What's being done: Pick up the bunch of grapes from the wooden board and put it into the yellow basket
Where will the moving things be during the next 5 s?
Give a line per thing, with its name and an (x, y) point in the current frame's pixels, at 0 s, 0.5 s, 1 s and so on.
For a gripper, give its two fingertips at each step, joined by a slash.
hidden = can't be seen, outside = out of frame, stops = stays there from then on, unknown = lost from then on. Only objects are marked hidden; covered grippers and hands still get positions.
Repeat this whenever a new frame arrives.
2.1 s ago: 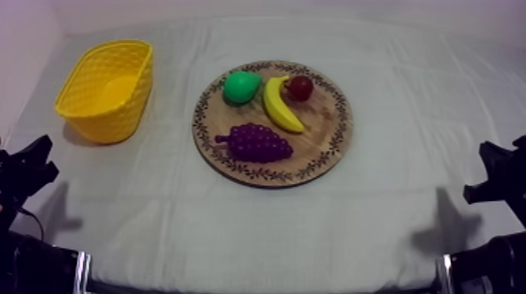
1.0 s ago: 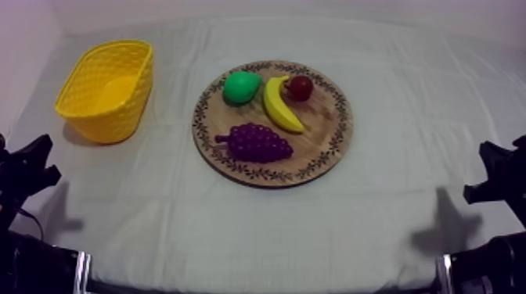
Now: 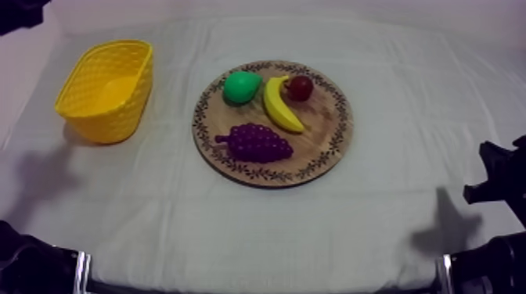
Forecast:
robot's left gripper: (51, 2)/(51, 2) outside (213, 34)/(213, 34) (217, 55)/(217, 55) (202, 54)/(212, 84) (190, 68)/(206, 123) (198, 91)/(211, 145) (226, 109)/(239, 160) (239, 118)/(253, 166) (242, 121)/(257, 168) (244, 127)/(256, 161)

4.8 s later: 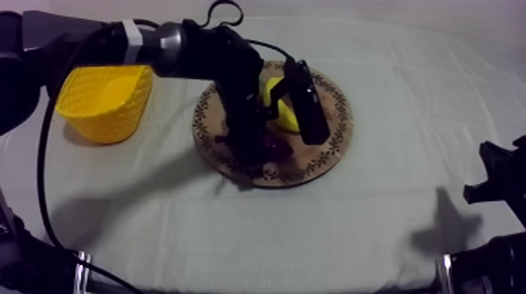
purple bunch of grapes: (256, 143) (257, 141) (219, 108) (156, 73) (85, 49) (77, 53) (96, 69) (111, 88) (117, 98) stops
robot's left gripper: (243, 123)/(257, 166) (244, 126)/(256, 160) (219, 115)/(238, 150) (129, 67)/(162, 86) (57, 53)/(90, 54) (62, 69)/(93, 67) (87, 84)/(117, 84) (92, 85)/(126, 87) (71, 83)/(114, 86) (62, 127)/(78, 128) (68, 173)/(68, 173)

